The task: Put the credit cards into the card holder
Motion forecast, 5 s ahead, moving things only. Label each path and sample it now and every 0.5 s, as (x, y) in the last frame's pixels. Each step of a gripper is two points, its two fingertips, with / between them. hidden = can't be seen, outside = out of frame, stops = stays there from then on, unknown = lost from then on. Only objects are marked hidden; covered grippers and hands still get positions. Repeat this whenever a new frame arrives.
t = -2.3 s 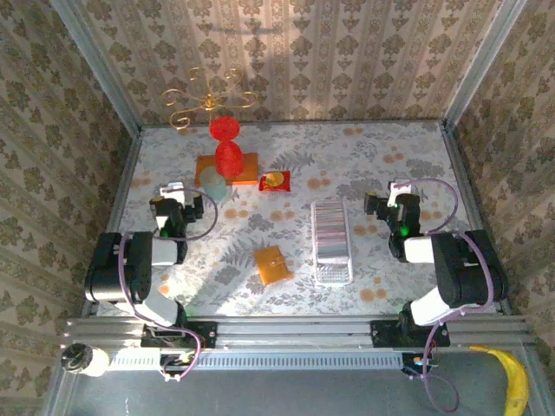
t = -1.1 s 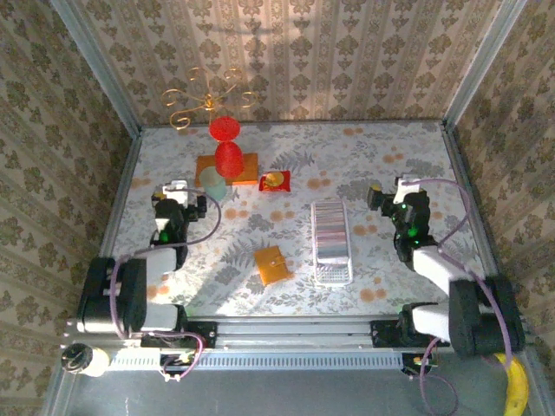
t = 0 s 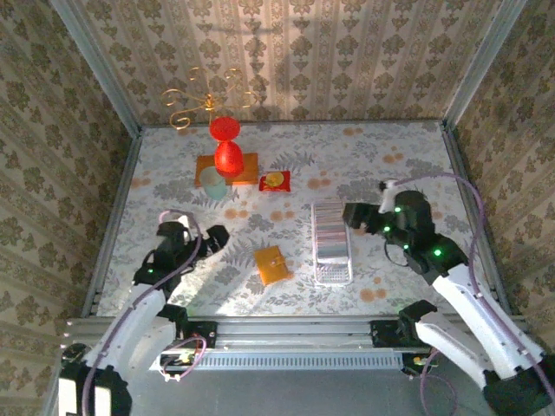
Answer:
orange card holder: (271, 265) (272, 265) (272, 265) (272, 264) (275, 262) (277, 258) (276, 247) (275, 240) (272, 240) (271, 247) (271, 254)
robot's left gripper: (204, 242)/(224, 231) (237, 263)/(253, 258) (241, 261)/(254, 256) (249, 265)/(261, 260) (263, 265)/(272, 262) (270, 258)/(271, 258) (269, 243)/(269, 243) (268, 239)/(269, 239) (266, 241)/(266, 241) (263, 244)/(264, 244) (258, 259)/(268, 257)
robot's right gripper: (346, 206)/(368, 208) (280, 251)/(281, 250) (274, 253)/(274, 253) (280, 255)/(280, 255) (281, 254)/(281, 254) (284, 253)/(284, 253) (281, 240)/(289, 238) (274, 241)/(286, 239) (276, 241)/(280, 241) (293, 246)/(293, 246) (287, 254)/(287, 254)

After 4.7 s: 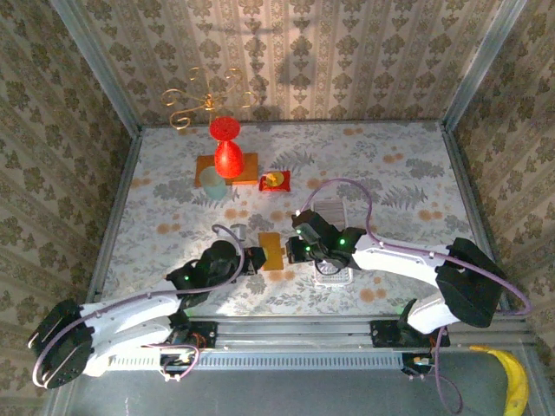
orange card holder: (271, 251) (271, 256) (270, 259) (269, 257) (267, 255) (266, 255) (269, 260) (270, 261) stops
robot's left gripper: (265, 250)/(265, 250) (250, 263)/(264, 260) (246, 254)/(263, 249) (254, 256)/(268, 252) (253, 252)/(262, 249) (244, 250)/(251, 248) (240, 262)/(242, 261) (241, 265)/(245, 263) stops
robot's right gripper: (290, 250)/(290, 250) (285, 254)/(285, 254) (282, 252)/(282, 252) (282, 252)/(282, 252) (289, 254)/(289, 254) (294, 256)/(294, 256) (303, 256)/(303, 256) (298, 248)/(310, 246) (278, 255)/(288, 252) (278, 266)/(290, 263) (276, 269)/(291, 266)

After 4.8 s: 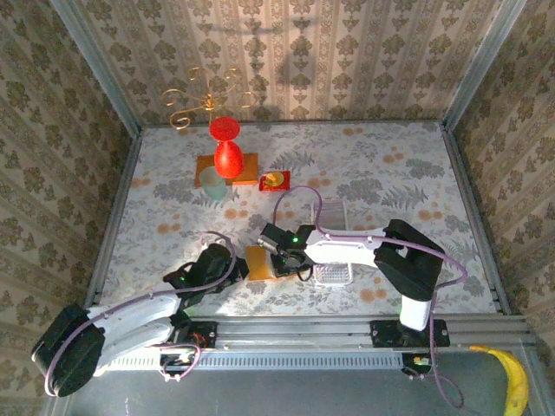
orange card holder: (273, 263) (275, 263) (278, 263) (280, 262) (282, 260) (284, 260) (284, 260) (284, 260) (282, 260) (277, 261) (277, 261)
robot's left gripper: (244, 266)/(247, 265) (247, 267)/(249, 266) (252, 266)/(253, 265) (251, 266)/(253, 266) (251, 267)/(253, 266) (240, 255)/(243, 254) (272, 252)/(272, 252) (267, 267)/(267, 267) (264, 265)/(264, 265) (260, 268)/(260, 268) (259, 269)/(259, 269)
robot's right gripper: (282, 269)/(295, 265) (266, 267)/(280, 265) (260, 267)/(274, 267) (253, 260)/(265, 261) (273, 248)/(288, 249) (290, 245)/(309, 229) (329, 273)/(331, 245) (337, 268)/(335, 242) (331, 262)/(328, 238) (330, 265)/(326, 243) (328, 258)/(325, 246)

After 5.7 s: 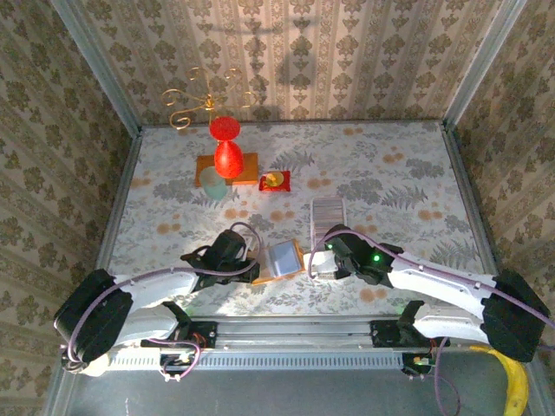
white credit card: hidden hidden (310, 246) (291, 250) (282, 257) (277, 258) (275, 261) (274, 263) stops
robot's left gripper: (258, 269)/(258, 269) (257, 269)/(258, 269) (256, 266)/(258, 266) (248, 276)/(248, 276) (249, 275)/(249, 275) (249, 275)/(249, 275) (247, 273)/(247, 273) (243, 271)/(244, 271) (242, 271)/(243, 271) (233, 272)/(235, 271) (243, 261)/(247, 260)
robot's right gripper: (329, 254)/(328, 250) (330, 258)/(330, 258) (316, 246)/(316, 246) (290, 245)/(290, 245) (282, 251)/(282, 251) (278, 251)/(278, 251) (277, 255)/(277, 255) (274, 258)/(274, 258) (272, 260)/(274, 260) stops

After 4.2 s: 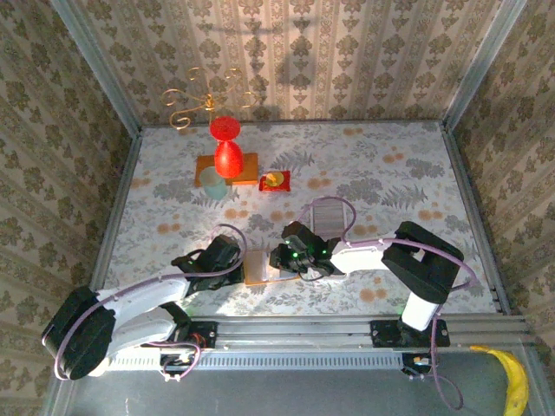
robot's left gripper: (240, 271)/(241, 271) (236, 269)/(238, 269) (246, 263)/(251, 261) (248, 266)/(251, 266) stops
robot's right gripper: (272, 262)/(276, 263) (271, 262)/(277, 263) (268, 262)/(276, 263) (264, 261)/(279, 262) (266, 263)/(278, 263) (272, 263)/(283, 262) (272, 264)/(279, 264) (269, 266)/(276, 265) (266, 266)/(274, 266) (281, 270)/(293, 269) (285, 272)/(299, 272)

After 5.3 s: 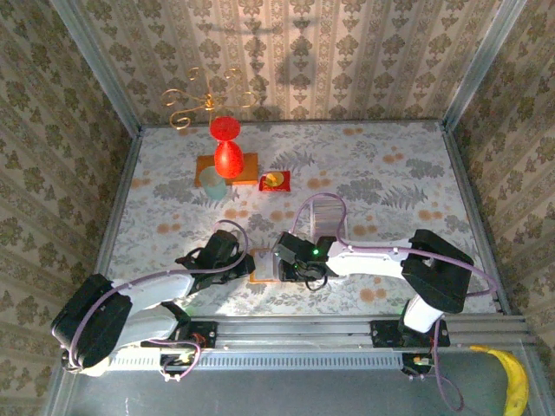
robot's right gripper: (286, 273)/(300, 273) (282, 273)/(297, 273) (278, 272)/(293, 272) (273, 271)/(289, 272) (270, 271)/(285, 272) (261, 267)/(273, 269) (256, 265)/(268, 267) (268, 263)/(283, 264) (279, 271)/(295, 271) (272, 270)/(288, 271) (261, 268)/(277, 270)

